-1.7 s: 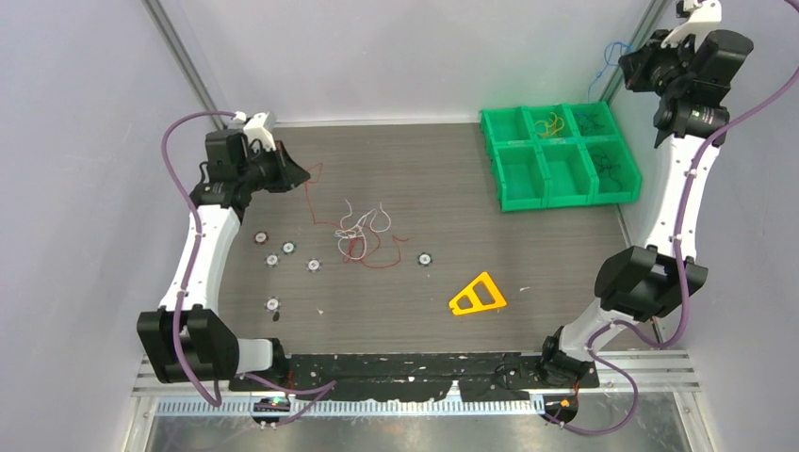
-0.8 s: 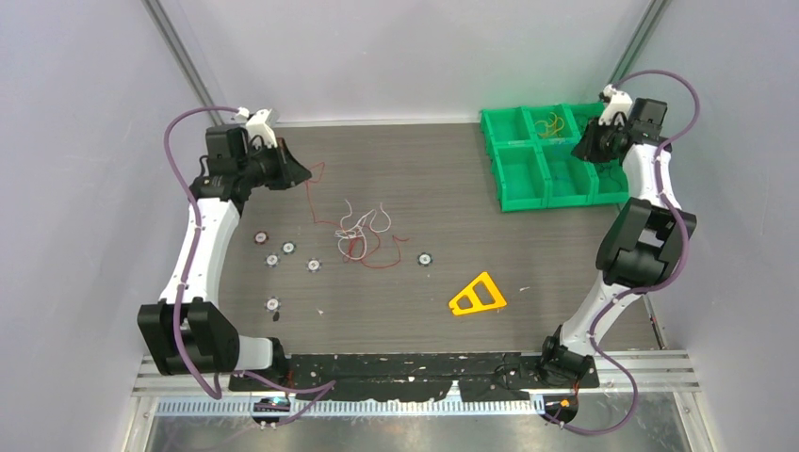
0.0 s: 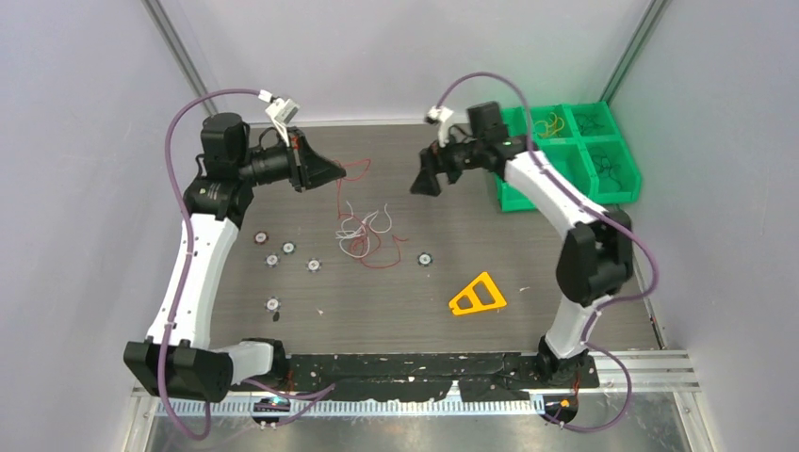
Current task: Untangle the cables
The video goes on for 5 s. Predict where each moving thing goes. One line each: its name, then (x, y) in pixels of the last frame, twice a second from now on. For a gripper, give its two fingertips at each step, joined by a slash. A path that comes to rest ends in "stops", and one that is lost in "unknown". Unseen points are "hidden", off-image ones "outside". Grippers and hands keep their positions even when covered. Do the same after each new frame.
white cable: (361, 230) (361, 235) (367, 237) (369, 214) (381, 156) (401, 145) (408, 167) (403, 148) (422, 103) (439, 103) (443, 102)
red cable: (366, 224) (366, 229) (365, 233) (356, 239) (355, 216) (373, 211) (390, 235) (389, 226) (400, 196) (428, 206) (433, 211)
robot's left gripper: (345, 169)/(346, 170) (345, 185)/(345, 186) (343, 193)/(343, 193) (317, 200)/(318, 200) (278, 240)/(279, 240) (277, 236)/(279, 236) (324, 171)/(345, 194) (386, 154)/(401, 165) (369, 221)/(380, 226) (371, 190)/(393, 212) (421, 171)/(425, 175)
robot's right gripper: (412, 190)/(428, 172) (342, 226)/(354, 206) (340, 255)/(349, 232) (352, 223)/(353, 223) (413, 85)/(414, 84) (430, 64)/(430, 63) (405, 110)/(406, 110) (400, 85)/(400, 84) outside outside outside

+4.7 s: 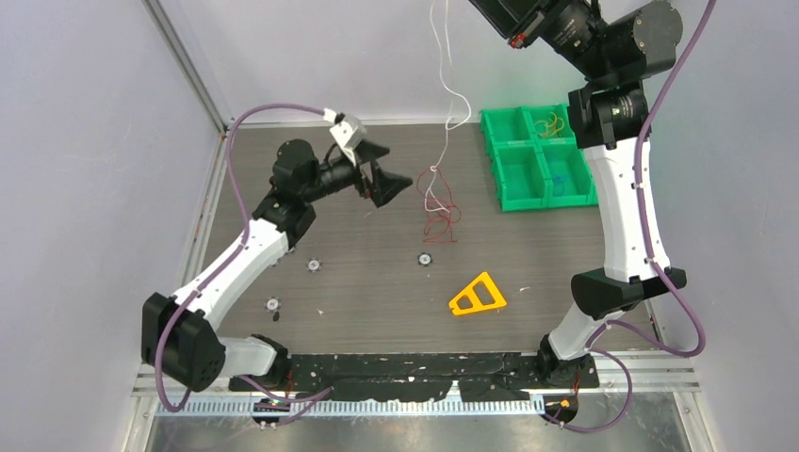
white cable: (444, 102) (441, 97) (460, 83) (510, 83) (528, 95) (481, 78) (475, 80) (484, 82) (526, 75) (564, 81) (532, 78)
red cable: (438, 210) (423, 211) (397, 199) (379, 194) (367, 228) (366, 229) (368, 232) (354, 238) (343, 238) (335, 243) (337, 243)
robot's left gripper: (392, 153)/(413, 180) (397, 203)/(397, 203) (355, 223)/(355, 224) (287, 247)/(288, 246) (298, 232)/(315, 234) (380, 163)/(398, 192) (431, 166)/(432, 169) (430, 188)/(434, 201) (371, 231)/(372, 231) (359, 212)/(381, 219) (356, 189)/(378, 204)

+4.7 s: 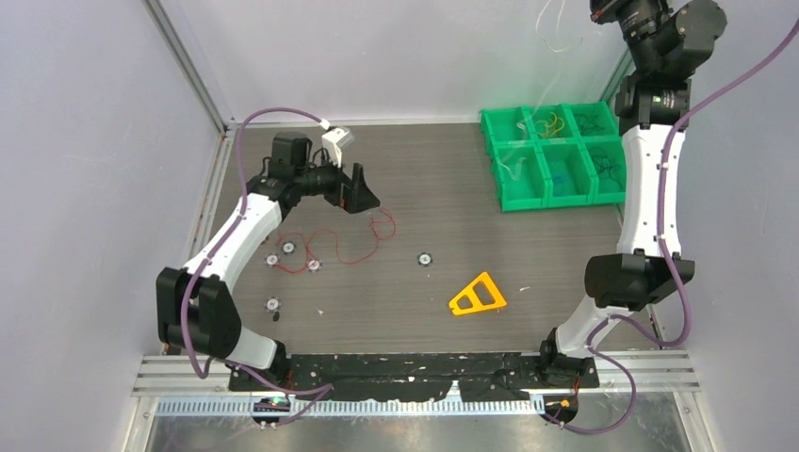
white cable: (537, 87) (527, 69) (548, 98) (527, 117) (527, 98) (519, 152) (525, 169) (522, 181) stops
robot's left gripper: (358, 188)/(380, 202) (355, 188)/(377, 204) (356, 189)/(378, 204) (356, 189)/(377, 204) (354, 189)/(377, 204) (353, 188)/(376, 203) (351, 190)/(375, 204) (348, 193)/(373, 206) (309, 213)/(337, 218) (274, 240)/(307, 234) (331, 234)/(361, 232)
robot's right gripper: outside outside (565, 15)/(566, 15) (555, 46)/(555, 46) (559, 23)/(560, 23) (537, 112)/(538, 112) (527, 132)/(528, 132) (514, 161)/(515, 161) (501, 155)/(526, 147) (442, 185)/(465, 172) (438, 202)/(459, 192)

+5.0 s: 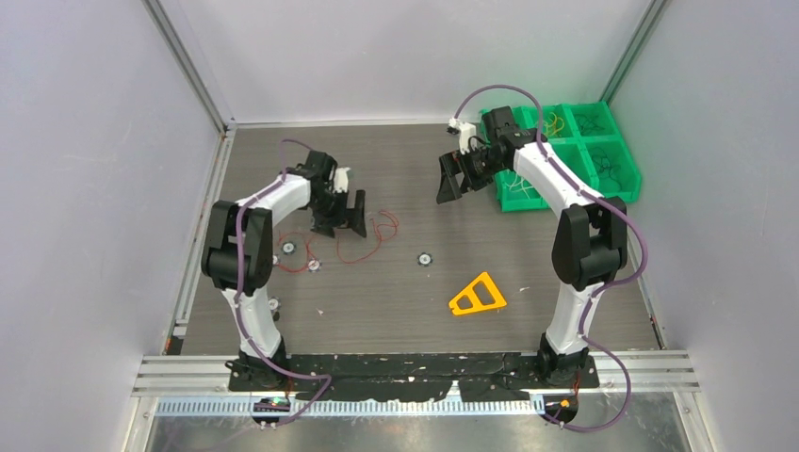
red cable: (337, 243) (347, 239) (326, 245) (327, 248) (335, 252) (343, 257) (381, 223) (407, 207) (410, 187) (404, 179) (422, 148)
robot's left gripper: (336, 235)/(365, 234) (363, 232)/(363, 232) (308, 217)/(327, 220) (300, 220)/(327, 222) (312, 235)/(342, 234) (344, 249)/(366, 252) (382, 217)/(383, 218) (405, 188)/(406, 189) (412, 166)/(412, 167) (394, 157)/(395, 157) (390, 158)/(399, 161)
robot's right gripper: (438, 202)/(459, 192) (436, 211)/(456, 202) (435, 210)/(454, 201) (436, 209)/(454, 199) (435, 209)/(454, 199) (437, 215)/(456, 205) (437, 216)/(451, 198) (403, 208)/(410, 169) (392, 187)/(396, 176) (403, 173)/(404, 171) (417, 138)/(418, 137)

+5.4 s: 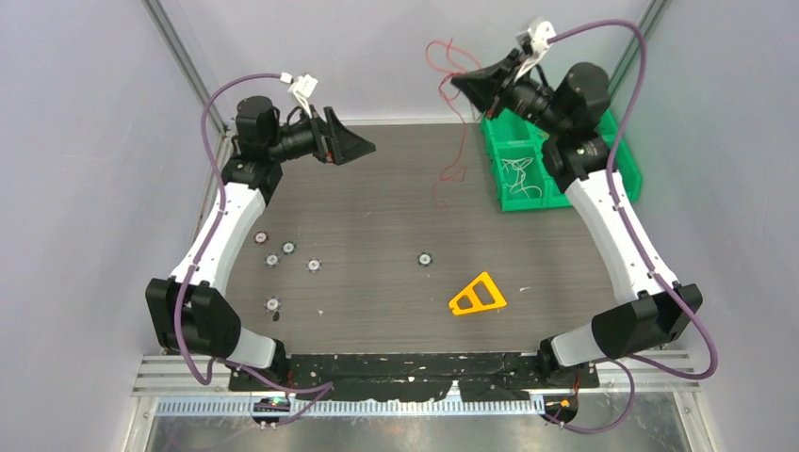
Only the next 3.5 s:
red cable: (452, 110) (498, 48) (515, 56) (508, 72) (509, 107) (509, 126) stops
robot's left gripper: (359, 141)/(376, 145) (357, 149)/(376, 155) (356, 153)/(375, 158) (349, 155)/(370, 159) (343, 157)/(365, 160) (341, 158)/(364, 161) (339, 158)/(362, 161) (309, 143)/(339, 149)
robot's right gripper: (454, 79)/(455, 78) (501, 3)/(502, 2) (519, 5)/(520, 4) (504, 53)/(506, 53) (503, 106)/(504, 106) (499, 125)/(504, 123) (489, 121)/(513, 112) (507, 90)/(539, 78)

